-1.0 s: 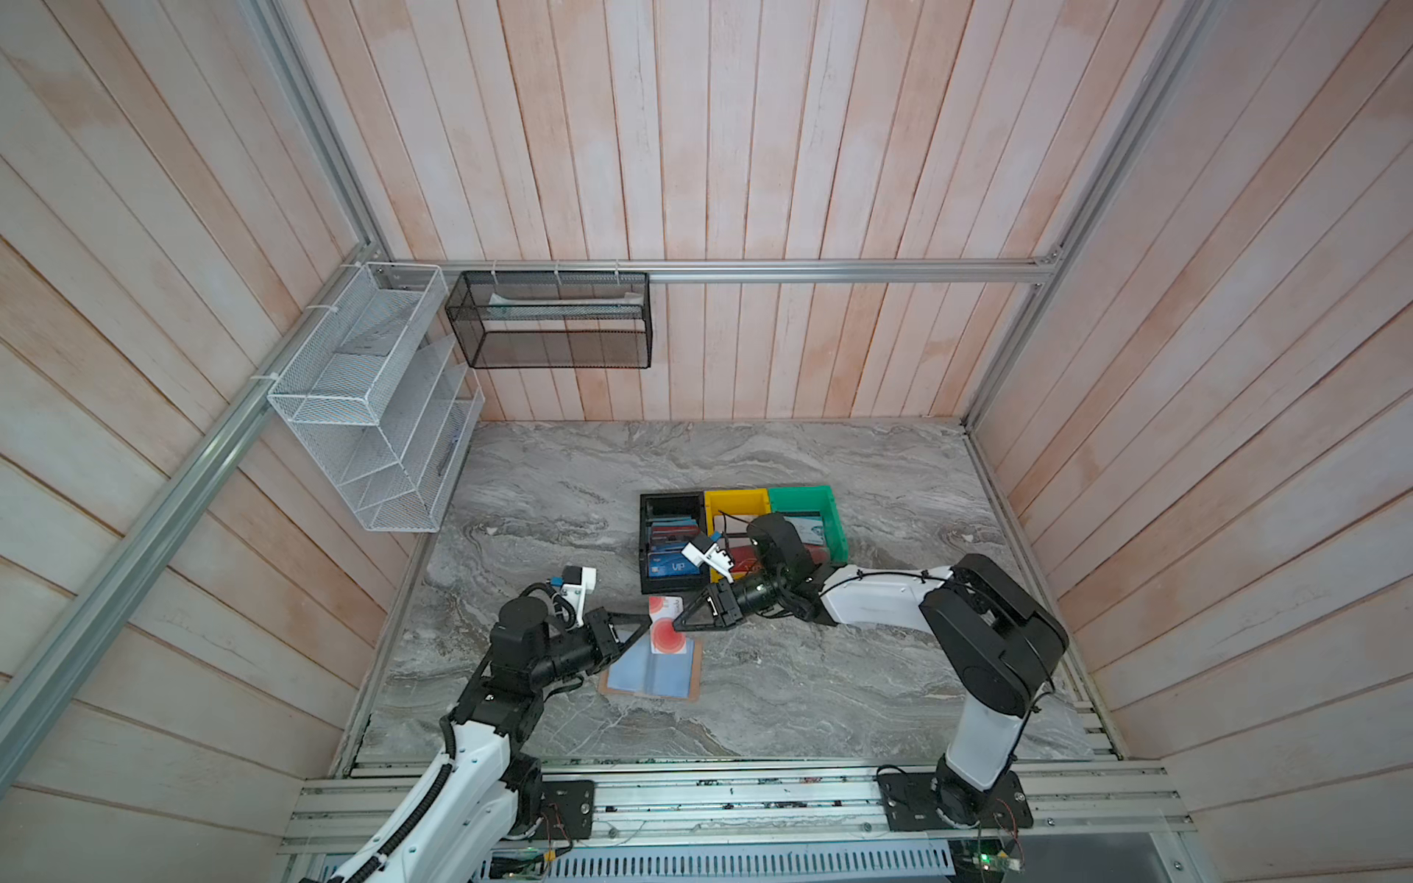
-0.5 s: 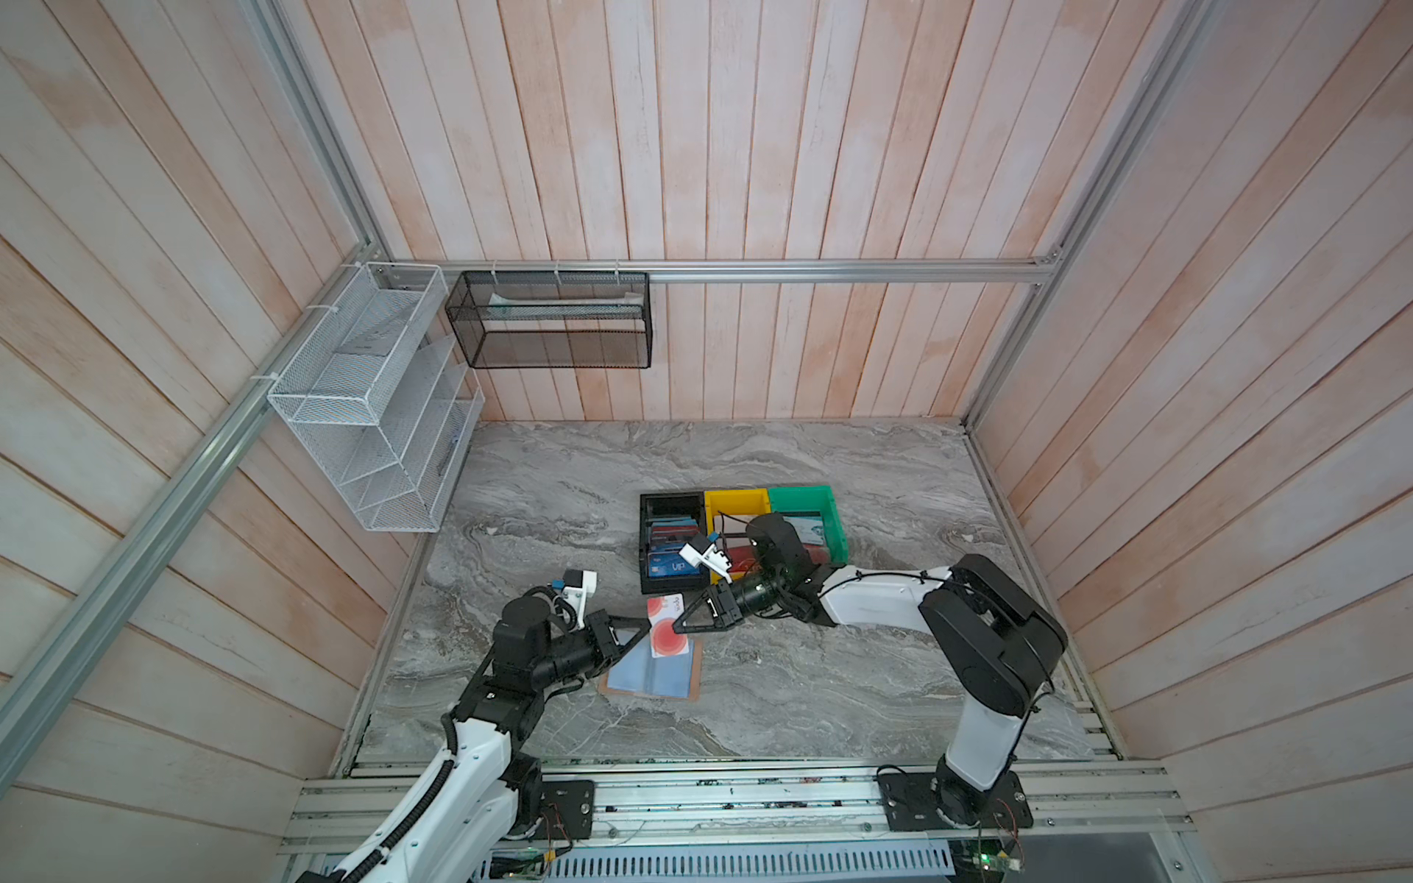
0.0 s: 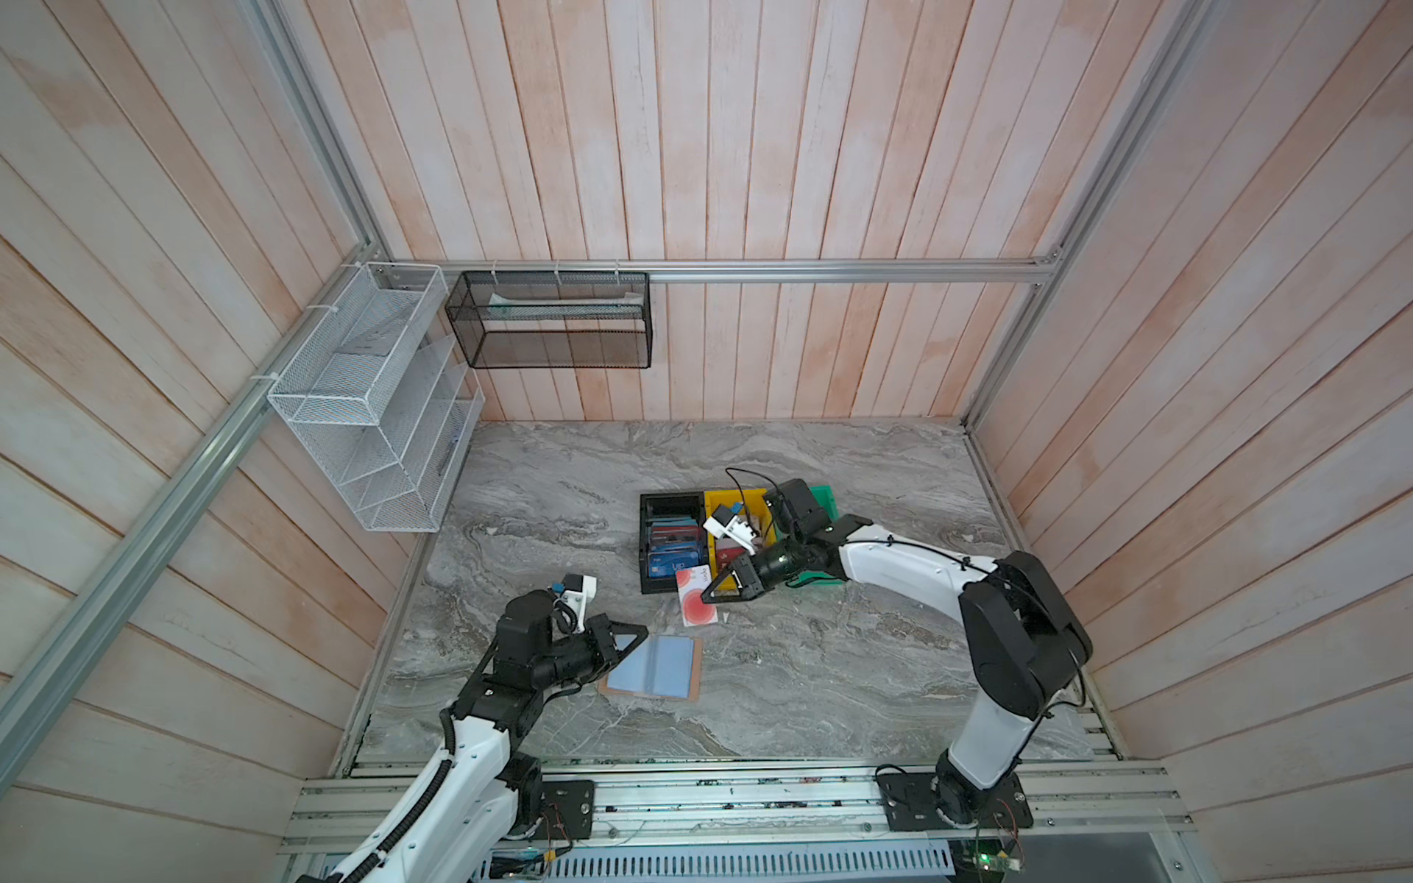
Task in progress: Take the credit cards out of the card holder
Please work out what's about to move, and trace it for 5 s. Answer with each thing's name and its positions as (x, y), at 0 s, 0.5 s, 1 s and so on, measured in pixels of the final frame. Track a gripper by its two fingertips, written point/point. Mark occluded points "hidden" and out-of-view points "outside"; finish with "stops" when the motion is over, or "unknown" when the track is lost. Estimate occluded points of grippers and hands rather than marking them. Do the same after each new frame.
red and white credit card: (695, 596) (768, 543) (802, 529) (803, 538) (804, 547) (804, 552) hidden hidden hidden hidden hidden
robot's right gripper: (703, 599)/(703, 599) (772, 537)/(772, 537) (816, 532)/(816, 531) (824, 551)/(824, 551) (819, 546)/(819, 546) (819, 556)/(819, 556) stops

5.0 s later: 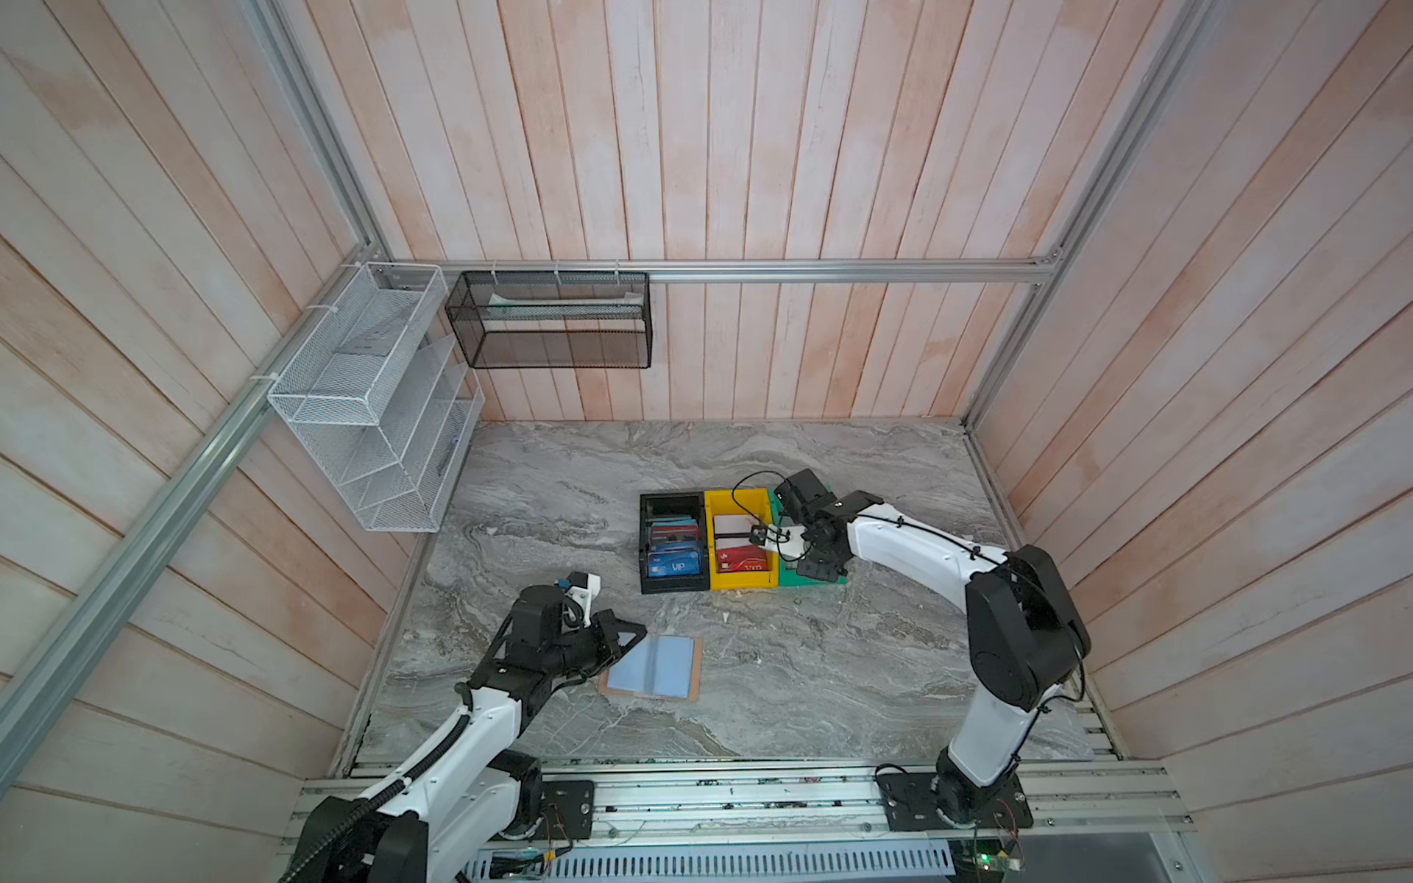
robot's left gripper: (645, 631)/(645, 631) (642, 632)/(642, 632) (596, 558)/(634, 538) (522, 540)/(577, 527) (493, 564)/(548, 549) (510, 547)/(563, 538) stops
robot's right gripper: (816, 559)/(817, 553) (814, 525)/(820, 511) (896, 512)/(948, 502) (892, 549)/(942, 548) (890, 540)/(941, 538) stops

